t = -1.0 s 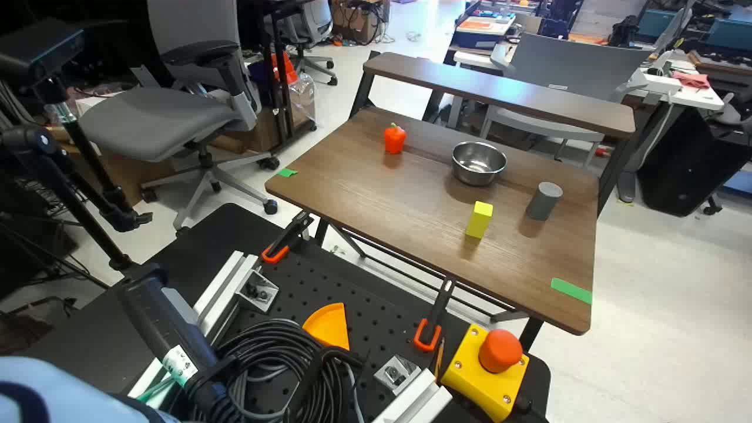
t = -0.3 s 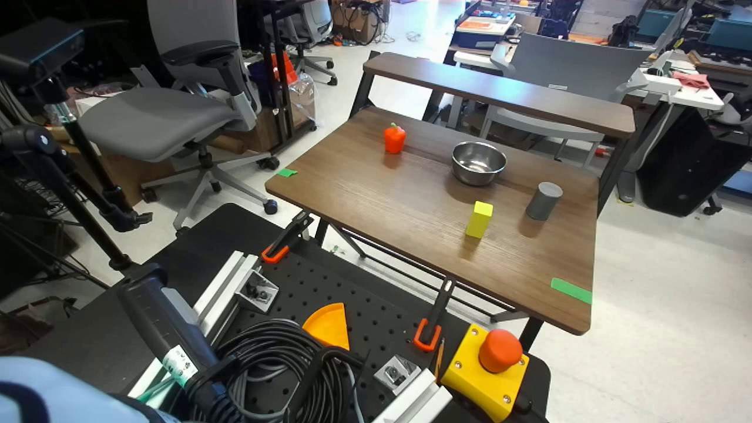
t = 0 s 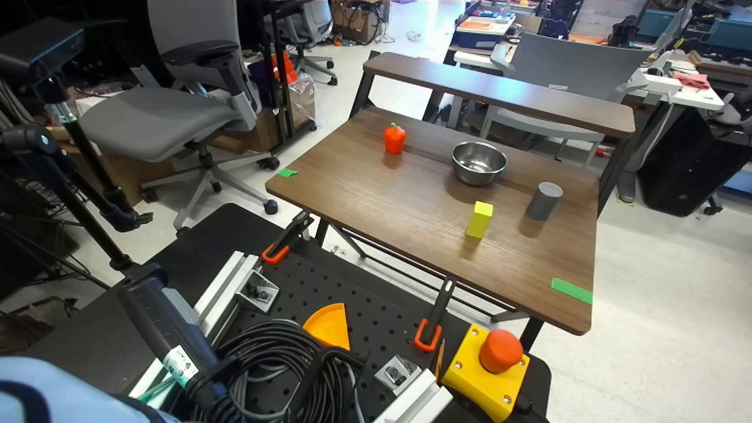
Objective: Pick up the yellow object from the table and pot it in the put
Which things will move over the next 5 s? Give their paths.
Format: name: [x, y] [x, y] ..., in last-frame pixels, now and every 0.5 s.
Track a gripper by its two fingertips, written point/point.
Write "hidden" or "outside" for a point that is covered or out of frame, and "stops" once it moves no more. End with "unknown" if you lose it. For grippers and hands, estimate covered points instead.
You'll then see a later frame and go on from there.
yellow block: [479, 220] [479, 220] [479, 220] [479, 220] [479, 220] [479, 220] [493, 193] [497, 140] [491, 132] [480, 149] [475, 161]
gripper: outside [553, 80]/[487, 57] [523, 154]/[470, 137] [511, 199]/[461, 185] [506, 218]/[458, 206] [492, 222]/[464, 215] [504, 195]/[487, 189] [509, 137]/[492, 132] [504, 129]/[488, 125] [490, 150]/[476, 146] [486, 161]/[472, 156]

